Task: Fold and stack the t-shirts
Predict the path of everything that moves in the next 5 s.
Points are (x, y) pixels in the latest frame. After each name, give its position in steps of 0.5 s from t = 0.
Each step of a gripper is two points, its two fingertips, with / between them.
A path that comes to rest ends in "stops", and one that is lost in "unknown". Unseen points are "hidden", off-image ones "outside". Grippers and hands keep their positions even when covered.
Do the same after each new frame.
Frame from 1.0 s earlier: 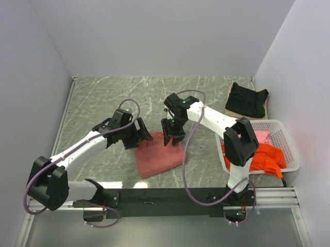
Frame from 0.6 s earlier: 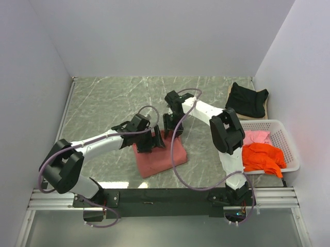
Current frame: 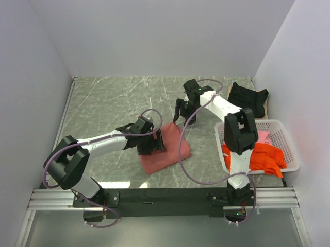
folded dusty-red t-shirt: (164, 148) (164, 148) (166, 147) (164, 149) (169, 136) (203, 98) (233, 90) (242, 93) (245, 100) (247, 103) (247, 103)
robot's left gripper: (151, 154)/(165, 150) (145, 151)/(159, 146) (144, 154)/(158, 150) (147, 153)/(161, 149) (132, 145)/(146, 137) (121, 160)/(135, 152) (121, 160)/(135, 152) (122, 161)/(136, 152) (121, 163)/(135, 154) (121, 161)/(135, 153) (120, 152)/(134, 143)
robot's right gripper: (174, 122)/(184, 125) (178, 140)/(188, 143) (173, 140)/(183, 142) (166, 148)/(170, 148) (173, 135)/(174, 135) (202, 94)/(204, 94) (239, 86)/(240, 87) (247, 89)/(248, 90) (251, 99)/(253, 99) (256, 92)/(271, 98) (245, 89)/(262, 96)

